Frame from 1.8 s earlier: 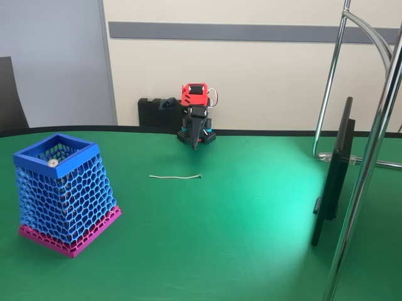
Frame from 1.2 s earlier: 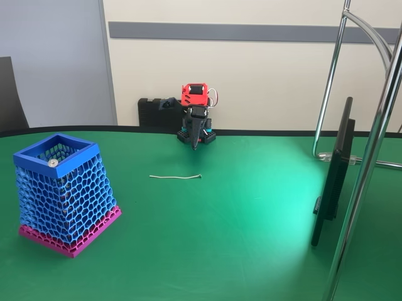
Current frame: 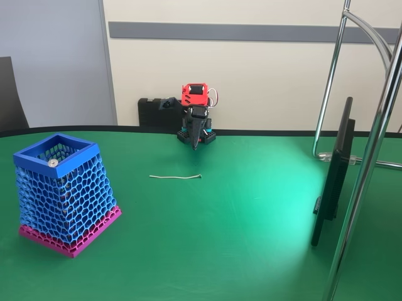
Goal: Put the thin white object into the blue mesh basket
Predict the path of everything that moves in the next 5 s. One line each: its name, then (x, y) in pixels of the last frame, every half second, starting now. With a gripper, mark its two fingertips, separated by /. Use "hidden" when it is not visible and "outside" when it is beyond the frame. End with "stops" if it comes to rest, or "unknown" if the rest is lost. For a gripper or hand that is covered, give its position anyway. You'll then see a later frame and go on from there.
thin white candle wick: (176, 177) (176, 177) (176, 177) (176, 177) (176, 177) (176, 177) (176, 177) (176, 177) (176, 177) (175, 175) (169, 164)
gripper: (194, 152)/(194, 152) (194, 152)/(194, 152) (195, 151)/(195, 151) (197, 152)/(197, 152) (194, 158)/(194, 158) (193, 168)/(194, 170) (197, 172)/(197, 176) (196, 174)/(197, 178) (196, 175)/(197, 178) stops

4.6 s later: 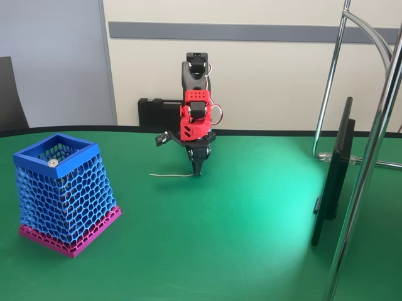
thin white candle wick: (175, 175) (167, 161) (160, 147) (133, 126) (86, 107) (47, 91) (32, 89) (43, 105) (53, 110) (65, 107) (70, 109)
gripper: (196, 175)/(196, 176) (196, 172)/(196, 173) (188, 155)/(188, 156) (161, 123)/(160, 123) (108, 107)/(108, 106) (62, 105)/(62, 104) (44, 120)/(49, 119) (56, 140)/(72, 143) (69, 132)/(84, 136) (72, 144)/(87, 148) (77, 145)/(94, 149)

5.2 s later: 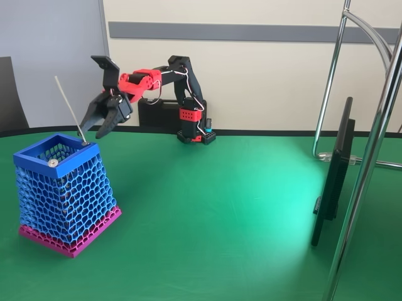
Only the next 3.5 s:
thin white candle wick: (70, 110) (63, 133) (56, 157) (54, 161) stops
gripper: (76, 135)/(93, 137) (86, 97)/(96, 92) (162, 105)/(162, 105) (186, 137)/(186, 137) (189, 148)/(189, 148) (190, 151)/(190, 151) stops

